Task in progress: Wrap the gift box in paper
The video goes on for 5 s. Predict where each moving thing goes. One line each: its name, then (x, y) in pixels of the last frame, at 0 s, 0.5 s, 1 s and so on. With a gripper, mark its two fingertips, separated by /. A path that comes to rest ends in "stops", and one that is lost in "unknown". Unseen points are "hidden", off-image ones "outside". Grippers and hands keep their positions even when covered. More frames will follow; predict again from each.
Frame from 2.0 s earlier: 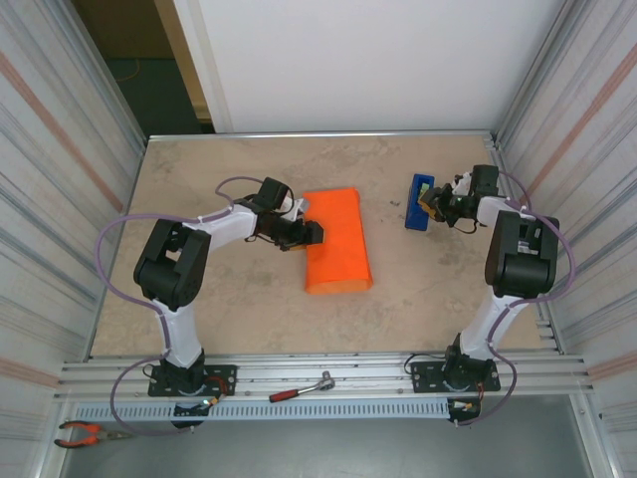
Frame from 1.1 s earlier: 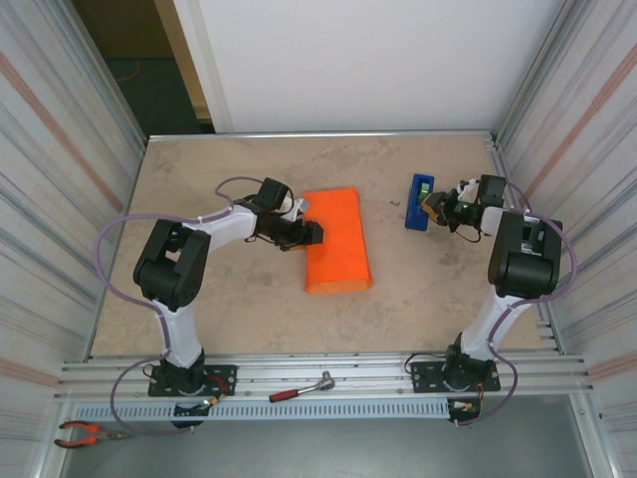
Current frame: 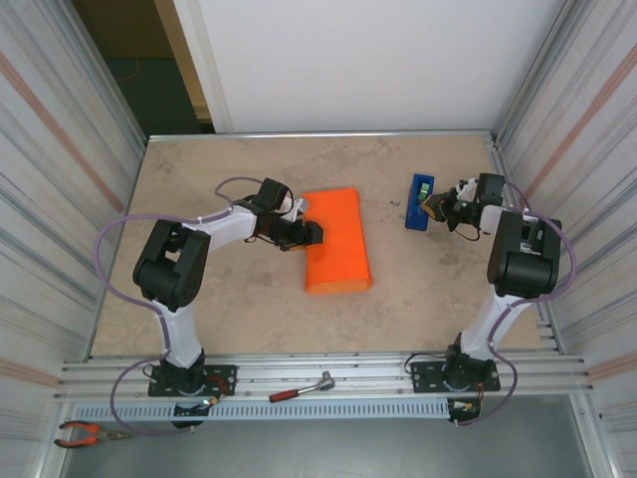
robot's right gripper: (426, 202)/(426, 203) (428, 194)/(428, 195) (427, 208)/(427, 209) (425, 220)/(426, 221) (424, 219)/(426, 225) (425, 218)/(431, 232) (432, 197)/(437, 207) (425, 200)/(430, 207) stops

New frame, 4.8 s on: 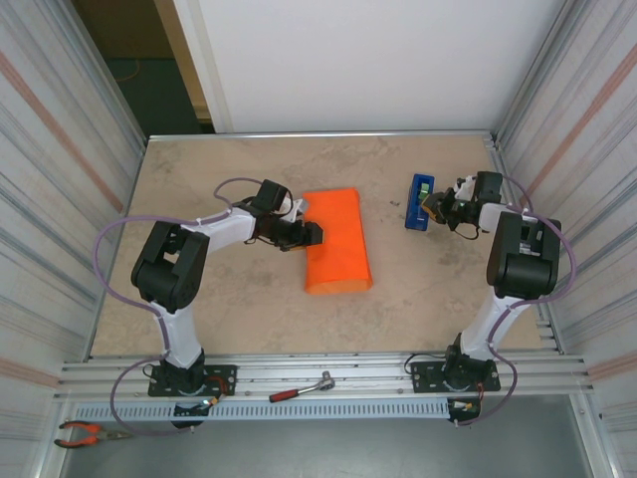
piece of clear tape: (421, 204) (421, 204) (420, 204) (419, 217) (418, 219) (401, 216) (384, 213) (367, 210) (362, 214) (356, 219) (354, 220)
robot's right gripper: (425, 203)/(427, 206) (426, 199)/(426, 200) (421, 205)/(422, 205) (423, 218)/(423, 219) (422, 220)/(422, 220) (413, 227)/(413, 228) (386, 193)/(386, 194) (366, 206)/(366, 206) (356, 211)/(356, 211) (355, 219)/(356, 219) (352, 217)/(357, 218)

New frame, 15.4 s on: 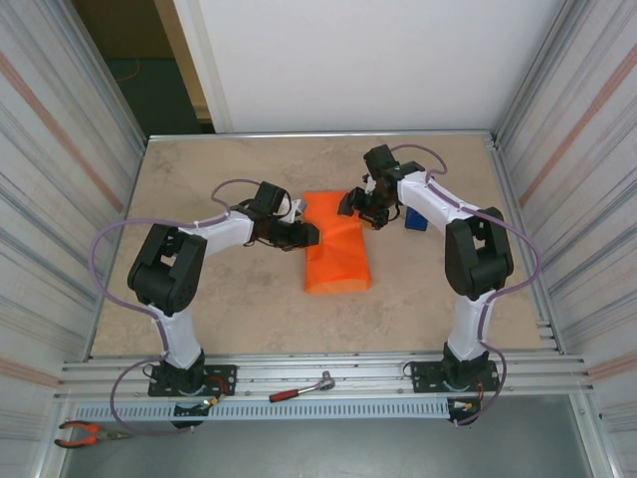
robot's right gripper: (346, 212)/(364, 221) (359, 215)/(377, 227) (359, 215)/(376, 229) (362, 204)/(382, 227) (376, 203)/(392, 226) (374, 223)/(374, 223) (380, 219)/(381, 219) (373, 218)/(374, 218) (368, 221)/(368, 221) (379, 228)/(379, 229) (371, 235)/(372, 235)

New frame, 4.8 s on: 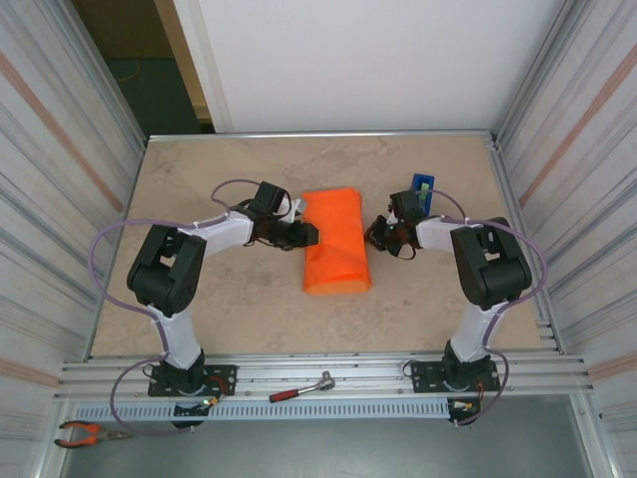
robot's left gripper: (310, 244)/(320, 242) (310, 244)/(320, 242) (309, 243)/(320, 241) (303, 240)/(320, 238) (282, 228)/(300, 221) (296, 242)/(312, 235) (300, 245)/(315, 239) (300, 244)/(314, 238) (297, 242)/(311, 236) (297, 243)/(311, 238) (284, 228)/(299, 222)
robot's right gripper: (368, 236)/(368, 237) (377, 229)/(378, 229) (370, 242)/(371, 242) (382, 225)/(386, 228) (360, 214)/(378, 227) (349, 221)/(367, 235) (337, 220)/(353, 233) (340, 218)/(352, 230) (338, 205)/(349, 217) (351, 206)/(366, 227) (358, 222)/(375, 237)

